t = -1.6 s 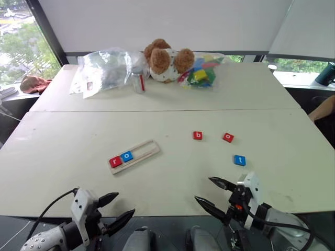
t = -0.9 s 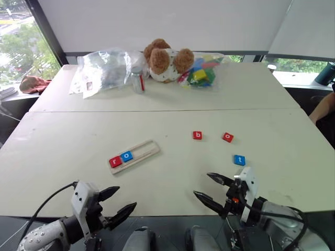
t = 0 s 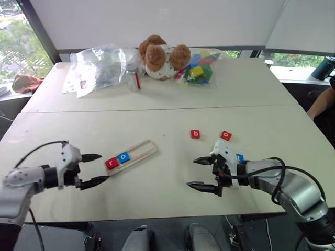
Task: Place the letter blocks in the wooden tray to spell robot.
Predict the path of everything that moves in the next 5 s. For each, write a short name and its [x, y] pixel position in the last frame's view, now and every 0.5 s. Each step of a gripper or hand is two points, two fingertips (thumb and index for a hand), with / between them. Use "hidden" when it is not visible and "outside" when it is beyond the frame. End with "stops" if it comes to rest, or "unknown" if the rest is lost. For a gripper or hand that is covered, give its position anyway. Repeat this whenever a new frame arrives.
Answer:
wooden tray: [130, 157] [143, 159] [156, 160] [170, 160] [172, 160] stops
red letter r block: [111, 163] [123, 163] [135, 162] [149, 159] [152, 159] stops
blue letter o block: [123, 157] [135, 158] [147, 159] [161, 158] [164, 158] stops
red letter b block: [195, 134] [196, 134] [197, 134] [197, 134] [197, 134] [196, 134] [195, 133] [191, 132] [204, 148] [215, 160] [215, 161]
left gripper: [102, 156]/[110, 176] [118, 155]/[124, 175] [135, 154]/[139, 174] [149, 150]/[151, 169] [136, 143]/[141, 162] [123, 135]/[130, 154] [117, 131]/[128, 149] [121, 143]/[131, 163] [135, 147]/[142, 169] [145, 150]/[150, 172] [145, 148]/[150, 172]
right gripper: [192, 162]/[186, 184] [203, 158]/[193, 175] [214, 155]/[200, 167] [226, 149]/[207, 159] [214, 138]/[197, 147] [203, 127]/[186, 134] [200, 129]/[185, 134] [196, 132]/[186, 135] [209, 147]/[199, 150] [221, 156]/[209, 159] [224, 142]/[208, 152]

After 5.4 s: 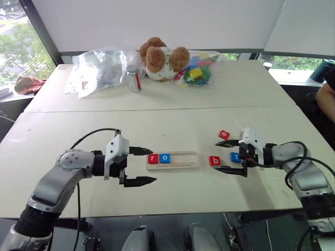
red letter b block: [215, 161] [215, 161] [207, 157] [189, 153] [179, 154] [176, 156] [173, 156] stops
left gripper: [153, 152]/[157, 179] [153, 153]/[158, 179] [147, 150]/[152, 175] [132, 150]/[138, 173] [127, 150]/[133, 172] [127, 150]/[133, 172] [129, 150]/[135, 172] [131, 150]/[137, 171] [132, 147]/[138, 168] [132, 145]/[139, 166] [143, 140]/[150, 161]
right gripper: [215, 144]/[214, 168] [214, 150]/[214, 167] [206, 152]/[205, 163] [187, 148]/[187, 159] [177, 148]/[177, 159] [174, 150]/[174, 161] [171, 149]/[172, 163] [170, 147]/[171, 166] [170, 147]/[171, 169] [173, 145]/[172, 167] [202, 132]/[193, 146]

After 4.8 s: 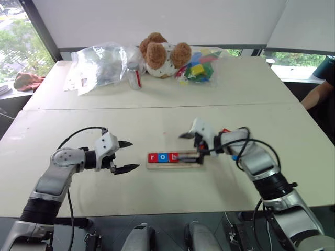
red letter o block: [226, 133] [224, 133] [223, 132] [222, 132] [217, 149] [214, 159] [213, 159] [214, 160] [214, 158] [188, 149] [185, 156]
left gripper: [133, 144]/[140, 165] [159, 133]/[165, 156] [156, 133]/[165, 155] [152, 135]/[163, 155] [150, 144]/[159, 166] [149, 147]/[158, 170] [148, 146]/[155, 169] [148, 149]/[153, 173] [146, 152]/[153, 176] [134, 146]/[140, 168] [135, 149]/[141, 170]
right gripper: [178, 137]/[175, 158] [237, 124]/[219, 127] [232, 128]/[218, 131] [227, 132]/[215, 135] [222, 149]/[212, 152] [220, 156]/[204, 160] [221, 151]/[208, 166] [217, 150]/[213, 171] [215, 153]/[212, 164] [189, 143]/[188, 155] [185, 150]/[186, 162]
human hand: outside outside outside [317, 127]/[312, 125] [317, 126]/[313, 125] [314, 123]/[309, 121] [320, 125]/[314, 125] [325, 127]/[320, 129] [324, 126]/[319, 129] [325, 130]/[320, 129] [322, 128]/[317, 127]

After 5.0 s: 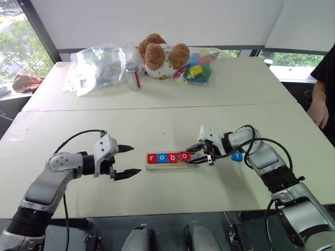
blue letter t block: [237, 156] [237, 156] [237, 156] [237, 156] [236, 156] [235, 155] [233, 155] [223, 155] [214, 156] stops
left gripper: [135, 149]/[141, 170] [136, 147]/[143, 168] [136, 146]/[143, 167] [137, 143]/[144, 164] [152, 144]/[158, 167] [167, 145]/[172, 170] [170, 149]/[176, 173] [169, 149]/[176, 174] [164, 147]/[171, 170] [152, 146]/[157, 169] [146, 147]/[151, 171]
right gripper: [185, 150]/[186, 162] [181, 151]/[182, 163] [178, 146]/[182, 167] [181, 140]/[180, 162] [209, 146]/[201, 159] [238, 152]/[221, 157] [239, 154]/[225, 157] [228, 154]/[218, 157] [227, 148]/[211, 152] [228, 145]/[216, 160] [219, 149]/[214, 165]

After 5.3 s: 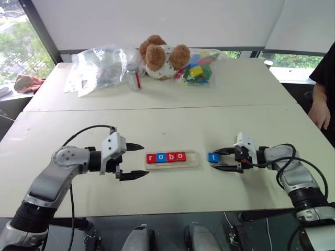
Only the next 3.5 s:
blue letter t block: [214, 158] [200, 154] [193, 154] [191, 155] [191, 155] [191, 156] [192, 158] [193, 159]
left gripper: [144, 148]/[150, 172] [138, 150]/[143, 173] [137, 150]/[142, 173] [138, 150]/[144, 172] [139, 149]/[146, 171] [140, 147]/[147, 169] [141, 147]/[147, 169] [139, 151]/[146, 173]
right gripper: [213, 152]/[211, 166] [199, 148]/[199, 160] [193, 149]/[193, 160] [191, 149]/[191, 161] [187, 145]/[191, 167] [187, 146]/[191, 168] [189, 150]/[191, 173] [202, 144]/[200, 166]

